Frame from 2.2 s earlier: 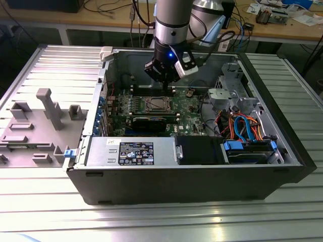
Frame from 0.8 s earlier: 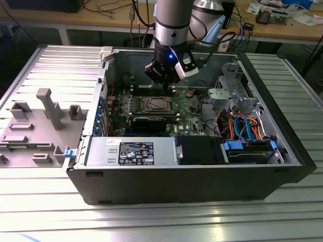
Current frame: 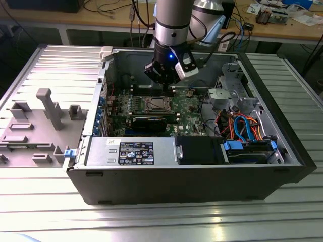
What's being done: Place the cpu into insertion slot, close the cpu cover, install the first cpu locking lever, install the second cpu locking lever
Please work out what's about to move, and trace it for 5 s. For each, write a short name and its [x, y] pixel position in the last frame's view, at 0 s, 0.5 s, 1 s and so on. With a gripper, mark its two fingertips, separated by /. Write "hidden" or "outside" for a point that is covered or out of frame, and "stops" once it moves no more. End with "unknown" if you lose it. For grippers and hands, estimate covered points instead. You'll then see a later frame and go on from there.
gripper: [165, 93]/[165, 93] [165, 93]/[165, 93] [165, 95]/[165, 95] [165, 96]/[165, 96] [165, 95]/[165, 95] [165, 98]/[165, 98] [165, 100]/[165, 100] stops

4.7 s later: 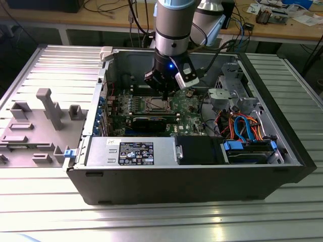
gripper: [165, 100]/[165, 100] [165, 103]/[165, 103] [164, 105]/[163, 105] [163, 105]/[163, 105] [163, 105]/[163, 105] [163, 105]/[163, 105] [163, 105]/[163, 105] [163, 105]/[163, 105] [163, 105]/[163, 105] [163, 106]/[162, 106] [160, 107]/[160, 107]

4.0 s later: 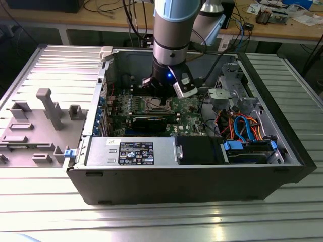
gripper: [163, 105]/[163, 105] [163, 106]/[162, 106] [160, 107]/[160, 107] [157, 106]/[157, 106] [155, 106]/[155, 106] [154, 108]/[154, 108] [153, 108]/[153, 108] stops

